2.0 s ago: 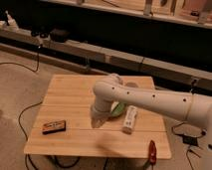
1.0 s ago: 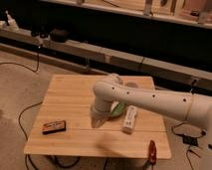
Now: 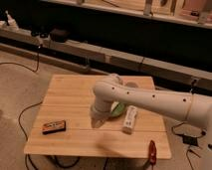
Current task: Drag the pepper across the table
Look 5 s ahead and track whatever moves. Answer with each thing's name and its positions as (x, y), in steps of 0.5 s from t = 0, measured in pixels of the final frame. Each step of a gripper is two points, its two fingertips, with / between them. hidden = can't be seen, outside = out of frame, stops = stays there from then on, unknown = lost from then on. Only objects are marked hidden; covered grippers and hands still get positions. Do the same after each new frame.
robot's right gripper: (98, 128)/(95, 128) (99, 127)/(97, 127) (122, 121)/(119, 120) (126, 120)/(123, 120) (153, 136)/(150, 135) (169, 144)/(165, 142) (168, 144)/(164, 143) (167, 141)/(158, 139) (168, 142)/(150, 138) (167, 146)/(149, 142) (167, 150)/(149, 146)

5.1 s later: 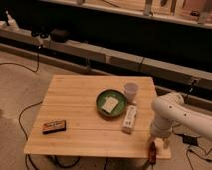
red pepper: (152, 152) (152, 152) (152, 153) (149, 152) (140, 146) (129, 139) (117, 135) (108, 129) (99, 125) (90, 122) (83, 123)
white bottle: (130, 119) (130, 119) (130, 119) (130, 119) (129, 119) (127, 118) (123, 116) (117, 114) (113, 114) stops
green bowl: (111, 104) (111, 104) (111, 104) (111, 104) (111, 104) (111, 103) (109, 100) (108, 96) stops
white bottle cap: (134, 104) (134, 104) (134, 104) (134, 104) (134, 104) hidden (139, 115) (136, 118) (131, 122) stops
robot's right gripper: (167, 150)/(149, 146) (164, 154)/(146, 150) (158, 156)/(149, 154) (149, 152)/(148, 152) (142, 145)/(140, 144) (130, 136)/(128, 136) (117, 133)/(116, 133) (108, 127)/(107, 127) (100, 123)/(98, 122) (90, 121)/(89, 121) (83, 121)/(81, 122)

